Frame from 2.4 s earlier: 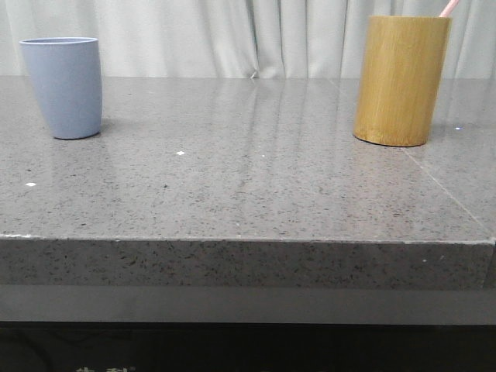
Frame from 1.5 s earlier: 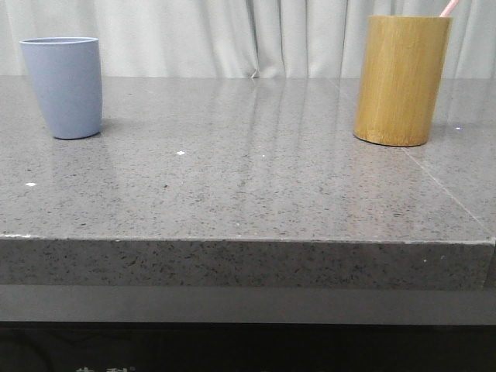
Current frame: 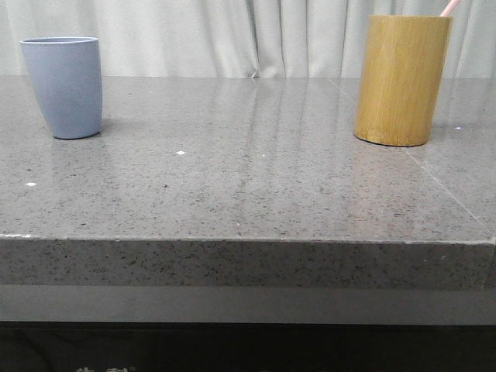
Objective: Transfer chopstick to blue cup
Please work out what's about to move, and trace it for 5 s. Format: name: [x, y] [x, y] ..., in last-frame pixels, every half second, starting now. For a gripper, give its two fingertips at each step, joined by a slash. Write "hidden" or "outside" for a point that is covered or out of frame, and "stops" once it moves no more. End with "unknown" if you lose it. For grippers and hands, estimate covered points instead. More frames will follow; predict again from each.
blue cup: [66, 88] [66, 88] [66, 88] [66, 88] [66, 88] [76, 79] [182, 47] [251, 65] [256, 89] stops
black gripper: outside outside outside outside [20, 68]/[51, 65] [37, 56]/[51, 56] [146, 23]/[155, 23] [216, 41]/[225, 42] [221, 62]/[235, 62] [223, 56]/[258, 53] outside

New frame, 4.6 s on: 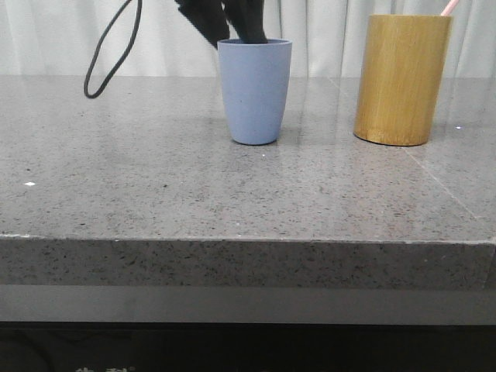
pink chopstick: [422, 51] [422, 51] [422, 51] [422, 51] [422, 51] [424, 46] [431, 8] hidden [267, 8] [259, 36] [272, 50]

